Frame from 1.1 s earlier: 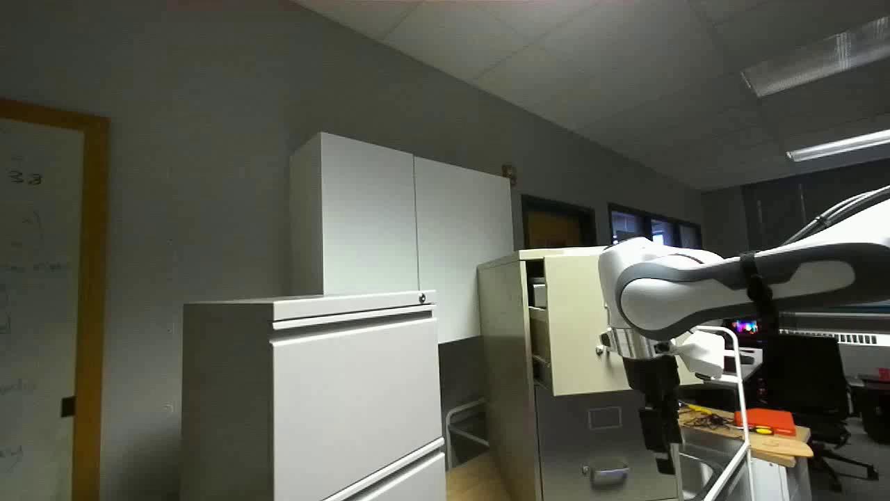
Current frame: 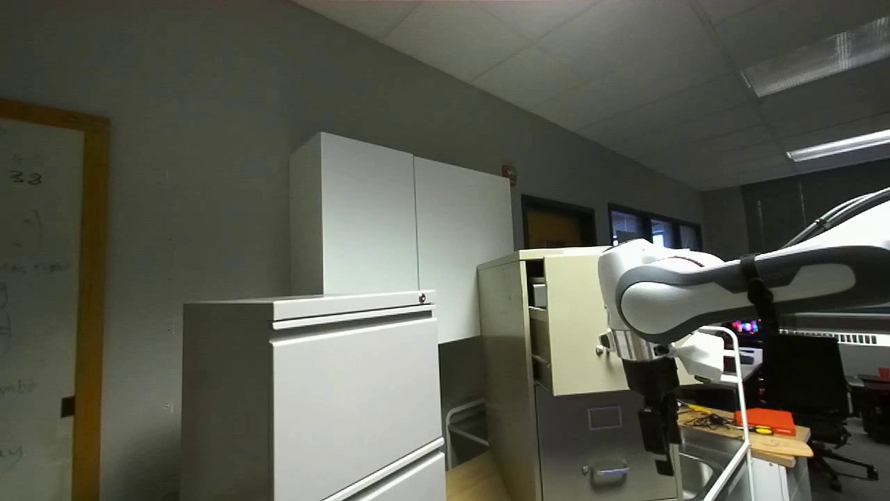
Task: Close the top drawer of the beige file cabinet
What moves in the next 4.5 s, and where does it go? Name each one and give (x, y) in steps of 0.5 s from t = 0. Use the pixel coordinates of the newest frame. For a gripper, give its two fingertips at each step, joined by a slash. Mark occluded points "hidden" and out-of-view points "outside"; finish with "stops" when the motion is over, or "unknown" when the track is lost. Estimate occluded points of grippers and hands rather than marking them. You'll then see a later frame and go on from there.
gripper: (677, 443)/(669, 472) (640, 412)/(629, 443) (598, 377)/(590, 391) (594, 352)/(594, 352) (590, 340)/(590, 340) (581, 341)/(581, 341) (576, 339)/(576, 340) (571, 338)/(570, 338) stops

